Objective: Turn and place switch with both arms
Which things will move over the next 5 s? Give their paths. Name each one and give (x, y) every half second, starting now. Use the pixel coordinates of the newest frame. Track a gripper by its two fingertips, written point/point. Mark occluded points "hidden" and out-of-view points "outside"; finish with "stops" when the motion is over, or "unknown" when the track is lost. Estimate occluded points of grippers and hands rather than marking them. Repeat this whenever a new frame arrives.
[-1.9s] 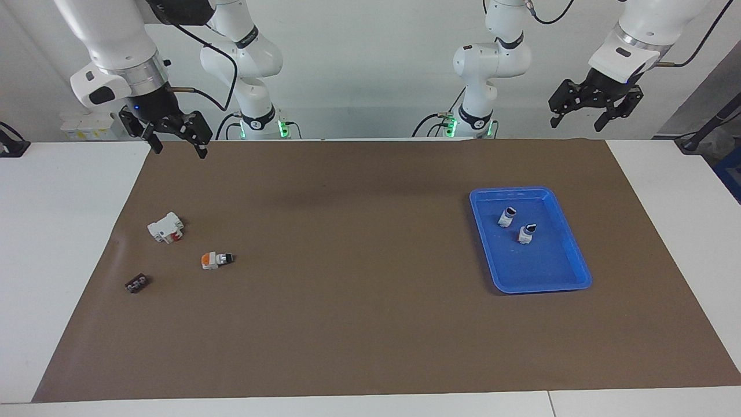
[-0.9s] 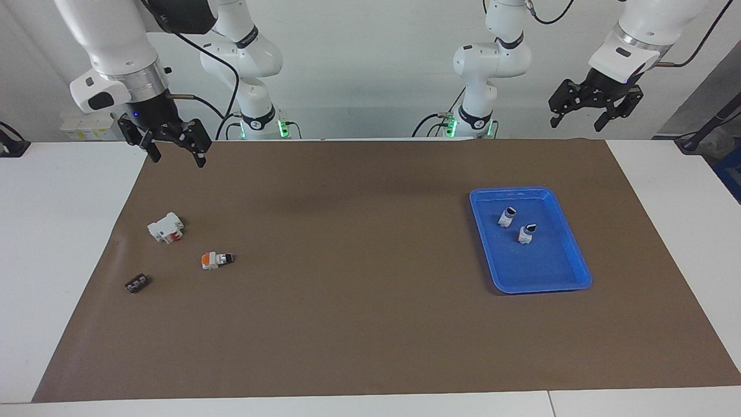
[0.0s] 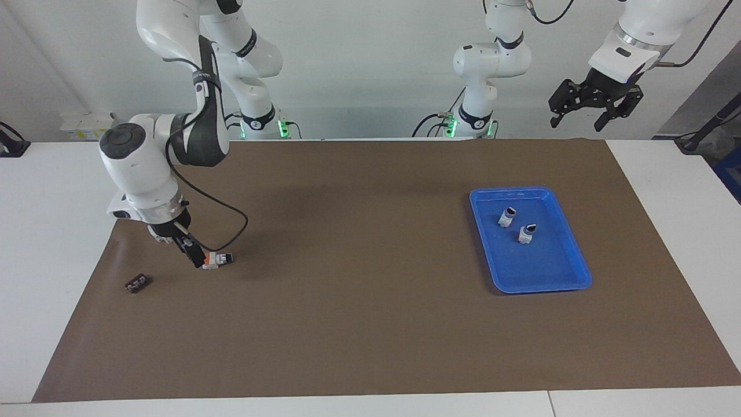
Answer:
white and orange rotary switch with black knob: (217, 259) (217, 259) (217, 259) (217, 259) (219, 258) (234, 251) (273, 227) (334, 193) (407, 165) (443, 154) (443, 154)
robot's left gripper: (556, 125)/(597, 128) (556, 125)/(597, 128) (556, 125)/(597, 128) (556, 125)/(597, 128) (556, 125)/(597, 128) (556, 125)/(597, 128) (556, 125)/(597, 128) (542, 121)/(583, 126) (496, 117)/(524, 122) (477, 116)/(490, 117) (455, 128)/(461, 126)
robot's right gripper: (179, 242)/(199, 264) (196, 249)/(207, 274) (208, 252)/(215, 277) (210, 253)/(216, 277) (216, 261)/(218, 271) (233, 254)/(232, 266) (278, 226)/(275, 241) (340, 192)/(338, 207) (412, 164)/(413, 178) (439, 156)/(441, 169) (439, 156)/(442, 169)

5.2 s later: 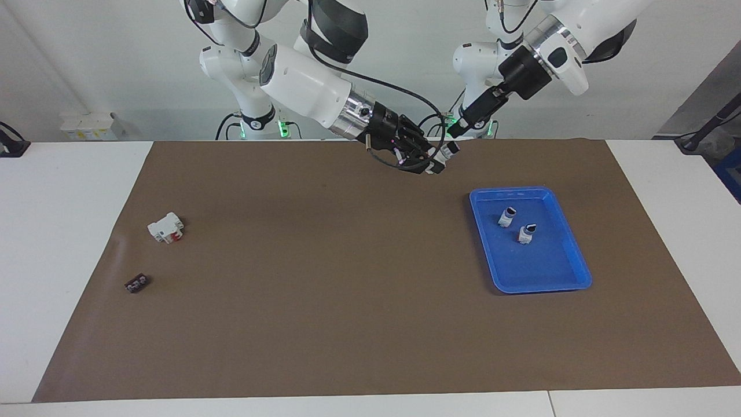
robot's left gripper: (453, 134)/(459, 131) (454, 146)/(458, 144) (455, 153)/(458, 150) (454, 152)/(457, 151) (455, 151)/(456, 151) (456, 151)/(459, 153) (455, 150)/(459, 152) stops

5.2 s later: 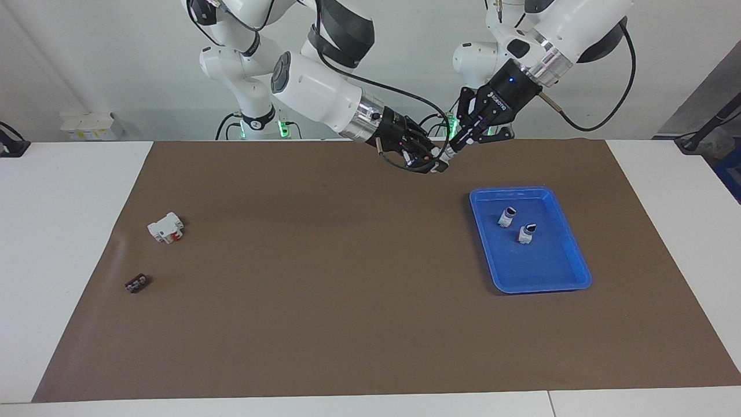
white and orange rotary switch with black knob: (447, 154) (454, 163) (470, 166) (486, 167) (502, 165) (514, 186) (517, 220) (506, 232) stops
robot's left gripper: (454, 145)/(457, 148) (465, 150)/(468, 153) (477, 155)/(480, 158) (500, 153)/(503, 156) (509, 155)/(512, 158) (528, 171)/(531, 173) (520, 216)/(523, 218) (509, 226)/(512, 228) (507, 229)/(512, 232) (504, 219)/(536, 233) (512, 179)/(551, 187)
robot's right gripper: (441, 155)/(445, 168) (422, 152)/(428, 175) (386, 158)/(402, 171) (308, 189)/(336, 199) (239, 185)/(275, 193) (174, 166)/(214, 173) (141, 149)/(182, 154) (152, 147)/(193, 152) stops

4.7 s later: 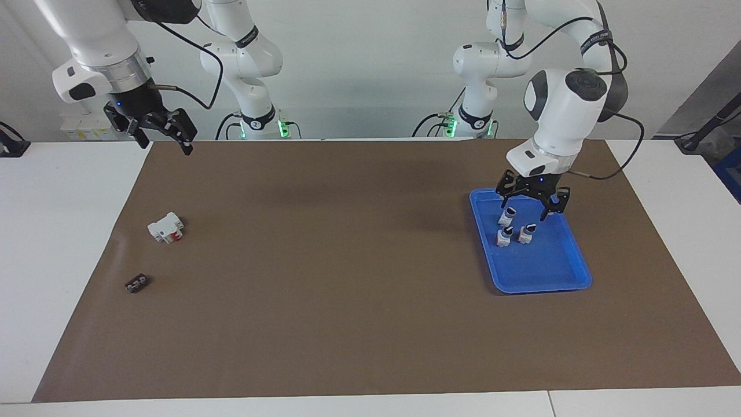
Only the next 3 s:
robot's left gripper: (505, 207)/(542, 218) (520, 167)/(561, 174) (534, 162)/(578, 168) (531, 155)/(573, 159) (530, 146)/(572, 151) stops

